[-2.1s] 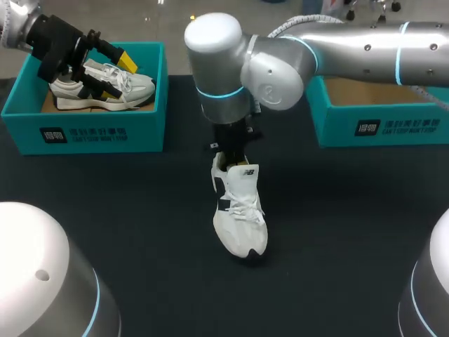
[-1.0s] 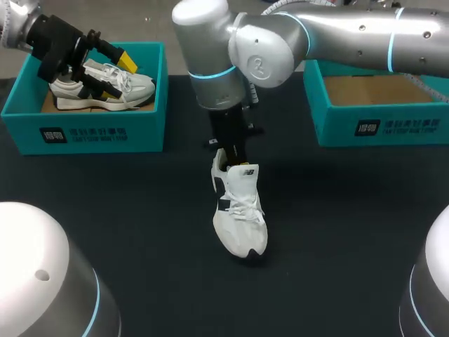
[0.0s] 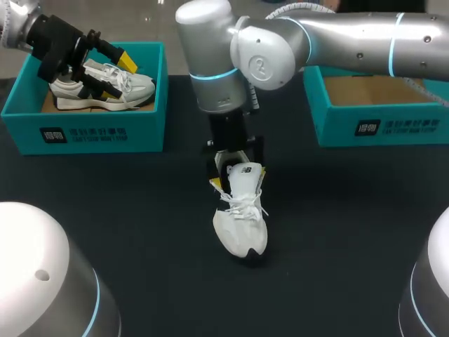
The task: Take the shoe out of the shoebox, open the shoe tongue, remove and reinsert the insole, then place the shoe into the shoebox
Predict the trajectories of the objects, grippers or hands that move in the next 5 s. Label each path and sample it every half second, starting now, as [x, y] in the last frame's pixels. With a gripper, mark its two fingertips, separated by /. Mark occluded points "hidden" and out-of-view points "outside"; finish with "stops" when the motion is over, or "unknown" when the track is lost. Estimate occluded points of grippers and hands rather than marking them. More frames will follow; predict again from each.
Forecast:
robot's right gripper: [222, 187]/[256, 178] [221, 188]/[256, 179] [222, 183]/[258, 176] [229, 176]/[267, 170] [242, 187]/[264, 184] [253, 191]/[253, 191] [245, 192]/[245, 192] [233, 185]/[233, 185] [254, 177]/[254, 177] [256, 178]/[256, 178] [245, 178]/[245, 178]

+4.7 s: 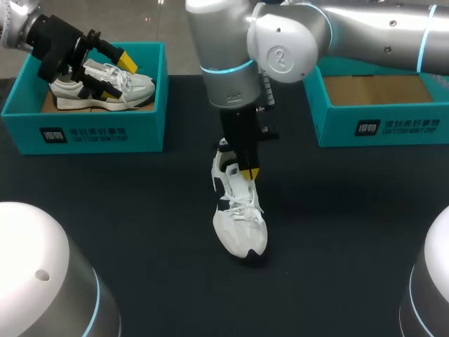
robot's right gripper: [251, 179]/[251, 179] [242, 175]/[242, 175] [241, 179]/[241, 179] [241, 171]/[241, 171] [233, 179]/[233, 179] [238, 173]/[238, 173] [241, 185]/[241, 185] [235, 177]/[235, 177] [236, 175]/[236, 175] [232, 166]/[232, 166] [230, 155]/[231, 152]

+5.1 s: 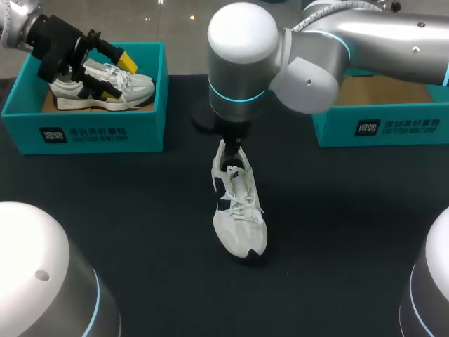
white sneaker: [238, 202] [238, 202] [238, 202] [238, 202] [238, 201] [238, 201] [234, 198] [231, 180] [229, 158] [221, 152] [220, 136]
robot's right gripper: [231, 151]/[232, 144] [222, 150]/[223, 127] [223, 154]/[221, 128] [235, 160]/[229, 133] [233, 163]/[229, 143] [233, 160]/[232, 150] [232, 155]/[232, 151] [231, 127]/[231, 122] [229, 103]/[229, 97] [226, 98]/[227, 93] [228, 83]/[229, 78]

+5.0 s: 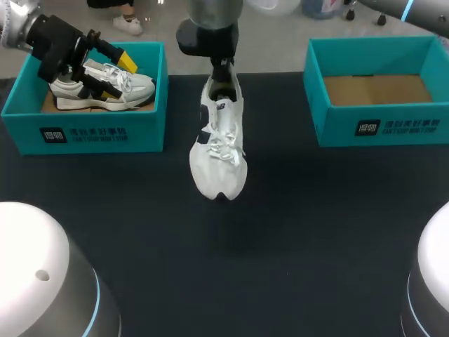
white sneaker: [220, 136] [277, 109] [320, 96] [325, 93] [369, 86] [395, 90] [422, 93] [418, 85] [402, 76] [398, 69] [399, 60]
robot's right gripper: [228, 83]/[229, 78] [275, 56]/[275, 51] [306, 46]/[306, 41] [306, 46]/[305, 41] [354, 42]/[352, 38] [402, 48]/[401, 44] [434, 61]/[435, 58] [440, 62]/[443, 59] [446, 58]/outside [444, 58]/outside [448, 50]/outside

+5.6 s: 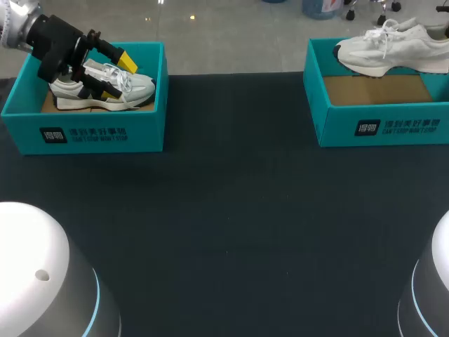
white sneaker: [400, 50] [399, 63] [398, 75] [396, 85] [394, 94] [392, 99] stops
robot's right gripper: outside outside outside [447, 89]/outside [441, 101]/[447, 101] [438, 109]/[444, 109] [435, 104]/[448, 105] [436, 87]/outside [438, 65]/outside [434, 65]/outside [422, 68]/outside

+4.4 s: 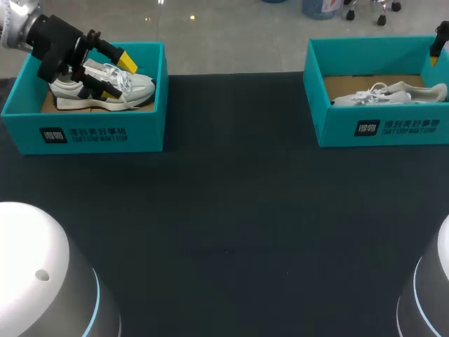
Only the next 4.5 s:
robot's left gripper: [134, 72]/[121, 96] [134, 72]/[121, 96] [134, 72]/[121, 96] [122, 66]/[103, 83] [87, 55]/[60, 64] [78, 53]/[46, 57] [78, 53]/[45, 56] [41, 60]/[5, 60] [44, 62]/[11, 59] [58, 62]/[26, 60]
robot's right gripper: [434, 65]/outside [424, 66]/outside [419, 80]/[447, 75] [418, 113]/[434, 94] [418, 120]/[432, 99] stops

